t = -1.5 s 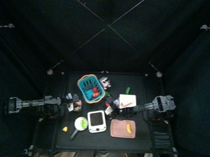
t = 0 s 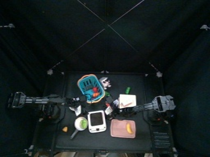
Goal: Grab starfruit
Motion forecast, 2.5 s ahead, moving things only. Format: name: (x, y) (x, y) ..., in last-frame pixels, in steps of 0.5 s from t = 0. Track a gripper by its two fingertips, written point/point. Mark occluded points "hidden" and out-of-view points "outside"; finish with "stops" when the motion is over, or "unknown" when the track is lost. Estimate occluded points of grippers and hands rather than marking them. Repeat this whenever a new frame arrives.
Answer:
left gripper: (86, 114)/(84, 110) (80, 118)/(78, 115) (77, 122)/(74, 120) (78, 129)/(73, 126) (79, 130)/(74, 127) (81, 130)/(76, 128)

